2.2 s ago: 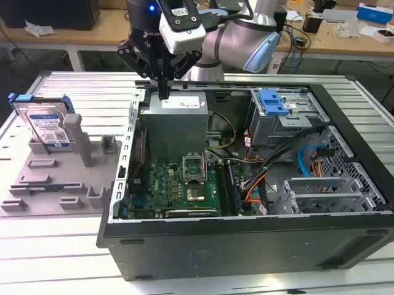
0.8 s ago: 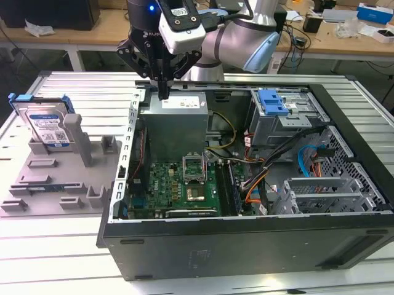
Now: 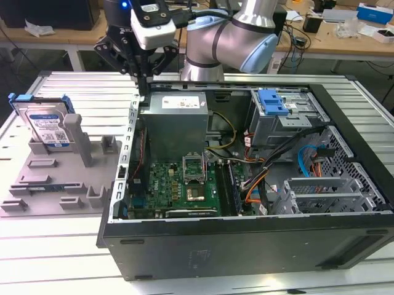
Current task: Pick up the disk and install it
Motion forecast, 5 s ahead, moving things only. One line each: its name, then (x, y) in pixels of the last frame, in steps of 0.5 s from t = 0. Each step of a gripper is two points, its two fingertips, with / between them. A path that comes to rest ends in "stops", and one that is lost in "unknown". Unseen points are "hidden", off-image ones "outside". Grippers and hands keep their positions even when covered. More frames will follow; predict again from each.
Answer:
gripper: (143, 98)/(143, 98) (136, 96)/(135, 96) (125, 93)/(125, 93) (117, 92)/(116, 92) (109, 90)/(109, 90) (101, 89)/(100, 89) (88, 88)/(88, 88) (79, 87)/(78, 87) (71, 86)/(70, 86) (62, 85)/(62, 85) (54, 85)/(54, 85)

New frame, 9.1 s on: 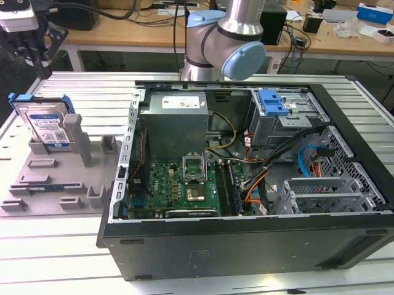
gripper: (42, 84)/(42, 84) (42, 85)/(42, 85) (42, 85)/(41, 85) (41, 86)/(41, 86) (47, 85)/(35, 88) (52, 84)/(30, 89) (53, 83)/(29, 91) (54, 83)/(30, 92) (54, 84)/(32, 93) (56, 84)/(36, 95) (56, 84)/(38, 96)

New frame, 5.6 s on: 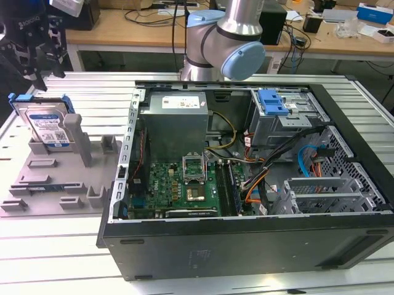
gripper: (56, 84)/(40, 97) (55, 84)/(41, 97) (53, 85)/(44, 98) (53, 85)/(45, 98) (53, 85)/(45, 98) (48, 82)/(40, 95) (38, 84)/(30, 97) (34, 87)/(25, 100) (31, 89)/(23, 103) (30, 93)/(21, 106) (29, 97)/(21, 110)

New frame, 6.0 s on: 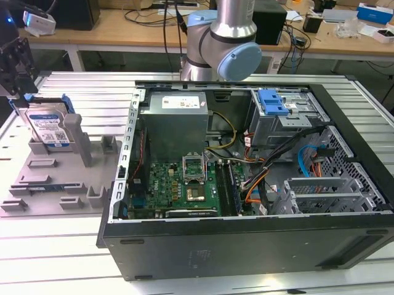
gripper: (29, 101)/(21, 114) (29, 102)/(22, 116) (30, 103)/(22, 116) (30, 103)/(22, 117) (30, 104)/(23, 117) (30, 105)/(23, 118) (31, 106)/(24, 120) (31, 107)/(25, 121) (32, 108)/(25, 122) stops

